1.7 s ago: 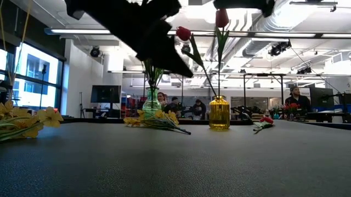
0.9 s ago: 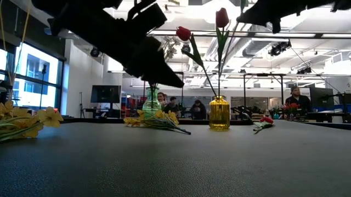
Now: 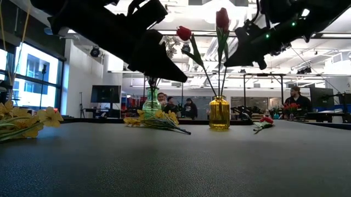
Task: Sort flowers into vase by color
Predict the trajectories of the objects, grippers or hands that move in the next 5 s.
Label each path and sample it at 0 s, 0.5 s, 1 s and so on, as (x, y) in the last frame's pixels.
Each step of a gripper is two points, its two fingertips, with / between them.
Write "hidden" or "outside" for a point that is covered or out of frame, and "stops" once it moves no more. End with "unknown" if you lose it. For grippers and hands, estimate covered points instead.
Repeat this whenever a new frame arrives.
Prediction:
red tulip: (225, 57) (230, 61) (231, 59) (232, 56) stops
yellow flower bunch: (19, 123) (19, 123) (19, 123) (19, 123) (19, 123) (19, 123) (22, 124) (35, 123) (37, 123) (44, 123) (75, 122)
left gripper: (188, 78)/(185, 82) (187, 70)/(184, 74) (162, 62)/(158, 66) (133, 55)/(129, 58) outside outside (11, 123)/(0, 125) (48, 94)/(34, 97) (18, 109)/(5, 111) (44, 132)/(37, 132) (61, 129)/(57, 130)
right gripper: (224, 63)/(225, 66) (241, 71)/(252, 74) (250, 73)/(262, 77) (258, 75)/(268, 79) (273, 76)/(281, 79) (288, 76)/(294, 80) (293, 78)/(298, 82) (293, 78)/(297, 82) (287, 76)/(291, 79) stops

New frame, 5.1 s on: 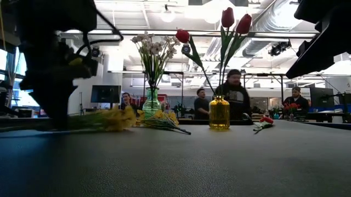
yellow flower bunch: (80, 121) (112, 78) (122, 39) (134, 14) (139, 14) (142, 20) (146, 39) (149, 35) (150, 35) (150, 45) (149, 55)
left gripper: (64, 129)/(59, 130) (115, 80)/(111, 83) (126, 37)/(123, 41) (137, 16)/(135, 19) (141, 15)/(139, 18) (144, 23)/(142, 26) (149, 47)/(148, 49) (151, 43)/(150, 45) (153, 42)/(151, 44) (153, 51)/(151, 54) (152, 60)/(150, 63)
right gripper: (286, 75)/(290, 78) (281, 76)/(285, 79) (280, 76)/(282, 82) (274, 71)/(270, 86) (266, 73)/(265, 85) (263, 70)/(262, 83) (261, 69)/(261, 82) (257, 64)/(258, 78) (248, 62)/(250, 77) (249, 60)/(250, 76) (250, 59)/(251, 76)

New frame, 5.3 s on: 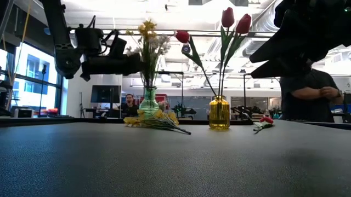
yellow flower bunch: (147, 62) (146, 67) (148, 71) (151, 72) (148, 72) stops
left gripper: (150, 65)/(148, 67) (149, 70)/(148, 73) (150, 79)/(149, 82) (156, 80)/(153, 83) (151, 73)/(147, 75) (141, 73)/(138, 74) (130, 74)/(127, 76) (122, 77)/(120, 79) (127, 86)/(124, 89) (137, 89)/(135, 92) (146, 95)/(143, 98)

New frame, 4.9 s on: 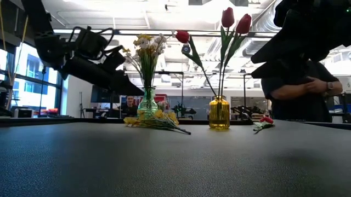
yellow flower bunch: (146, 72) (146, 72) (146, 72) (146, 72) (146, 72) (147, 72) (147, 71) (148, 71) (131, 65) (114, 59) (108, 57)
green glass vase: (148, 106) (148, 106) (148, 106) (148, 106) (148, 106) (148, 106) (149, 106) (149, 106) (130, 104) (110, 102) (104, 102)
white flower bunch: (149, 66) (149, 66) (149, 66) (149, 66) (149, 66) (149, 66) (149, 66) (150, 66) (134, 61) (117, 57) (112, 56)
left gripper: (145, 94)/(142, 96) (149, 98)/(147, 100) (154, 101)/(151, 103) (150, 97)/(147, 100) (139, 89)/(136, 92) (143, 89)/(140, 92) (150, 92)/(147, 95) (157, 94)/(154, 97) (139, 90)/(136, 93) (122, 86)/(119, 88) (117, 83)/(114, 86)

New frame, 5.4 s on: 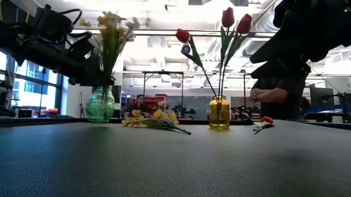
left gripper: (116, 81)/(113, 85) (113, 88)/(110, 91) (112, 92)/(108, 96) (109, 95)/(106, 98) (103, 85)/(100, 90) (103, 71)/(101, 80) (103, 56)/(102, 71) (104, 56)/(102, 71) stops
right gripper: (250, 59)/(251, 76) (250, 59)/(251, 76) (250, 59)/(251, 76) (251, 60)/(251, 76) (251, 63)/(252, 79) (252, 83)/(256, 94) (253, 102)/(260, 108) (259, 119)/(267, 123) (291, 111)/(298, 113) (249, 111)/(259, 114) (253, 107)/(264, 110)

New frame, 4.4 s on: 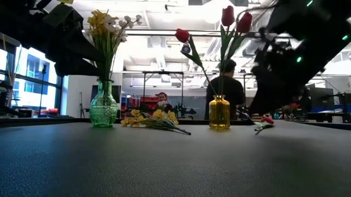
red tulip: (264, 125) (263, 127) (262, 128) (261, 129) (262, 128) (268, 120) (269, 72) (310, 14) (272, 6) (261, 7) (265, 7)
left gripper: (104, 59)/(103, 74) (104, 59)/(103, 74) (104, 59)/(103, 74) (105, 60)/(103, 75) (105, 60)/(103, 75) (105, 59)/(103, 74) (114, 31)/(114, 47) (149, 32)/(151, 46) (218, 6)/(216, 9) (244, 0)/(243, 0) (250, 0)/(248, 0)
right gripper: (248, 112)/(258, 115) (252, 108)/(263, 111) (256, 104)/(268, 106) (250, 109)/(262, 112) (244, 121)/(252, 125) (251, 119)/(255, 122) (259, 73)/(262, 76) (276, 12)/(280, 13) (254, 0)/(258, 0) (248, 0)/(251, 0) outside

